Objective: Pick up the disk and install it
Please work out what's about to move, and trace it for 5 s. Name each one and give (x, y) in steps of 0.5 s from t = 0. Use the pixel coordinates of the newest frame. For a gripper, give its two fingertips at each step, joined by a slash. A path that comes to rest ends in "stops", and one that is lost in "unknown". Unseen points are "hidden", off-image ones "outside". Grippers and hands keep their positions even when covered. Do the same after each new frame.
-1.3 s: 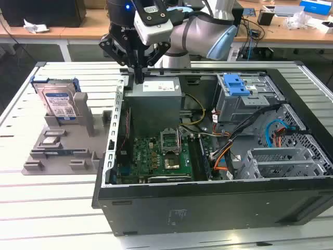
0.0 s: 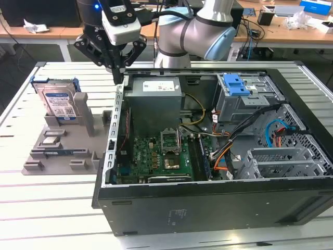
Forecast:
gripper: (120, 82)/(120, 82) (109, 83)/(109, 83) (102, 83)/(102, 83) (92, 83)/(92, 83) (84, 83)/(84, 83) (77, 83)/(77, 83) (72, 82)/(72, 82) (65, 80)/(64, 80) (54, 80)/(54, 80) (43, 80)/(43, 80) (31, 79)/(31, 79)

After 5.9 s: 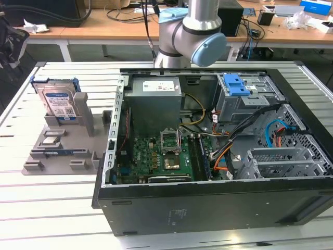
gripper: (18, 78)/(18, 78) (12, 76)/(12, 76) (16, 73)/(15, 73) (22, 73)/(22, 73) (26, 73)/(26, 73) stops

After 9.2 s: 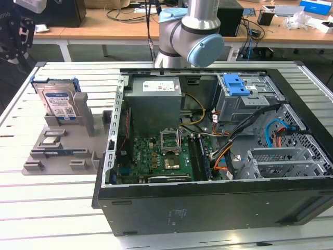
gripper: (26, 72)/(26, 72) (26, 72)/(26, 72) (26, 72)/(26, 72) (26, 71)/(26, 72) (26, 71)/(26, 72) (26, 71)/(26, 72) (28, 70)/(24, 74) (31, 65)/(20, 76) (32, 64)/(21, 75) (37, 64)/(27, 75) (42, 68)/(32, 79)

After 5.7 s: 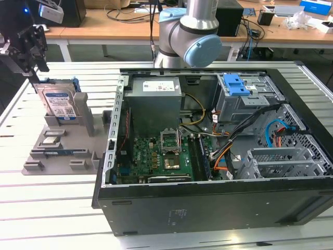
gripper: (45, 73)/(37, 83) (47, 77)/(40, 88) (49, 81)/(43, 91) (51, 84)/(45, 95) (52, 88)/(46, 98) (53, 89)/(47, 99) stops

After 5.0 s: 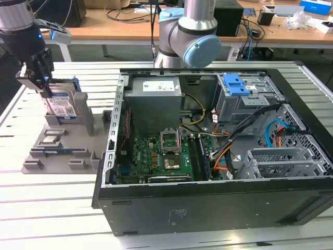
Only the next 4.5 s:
hard disk in blue caddy: (60, 99) (59, 97) (58, 94) (57, 92) (57, 89) (56, 86) (54, 83) (53, 78) (50, 71) (47, 61)
gripper: (52, 91)/(48, 97) (51, 89)/(47, 95) (49, 84)/(45, 91) (47, 81)/(43, 87) (46, 78)/(42, 84) (45, 76)/(41, 82) (43, 71)/(39, 78) (41, 67)/(36, 73) (38, 61)/(34, 67) (35, 54)/(30, 60)

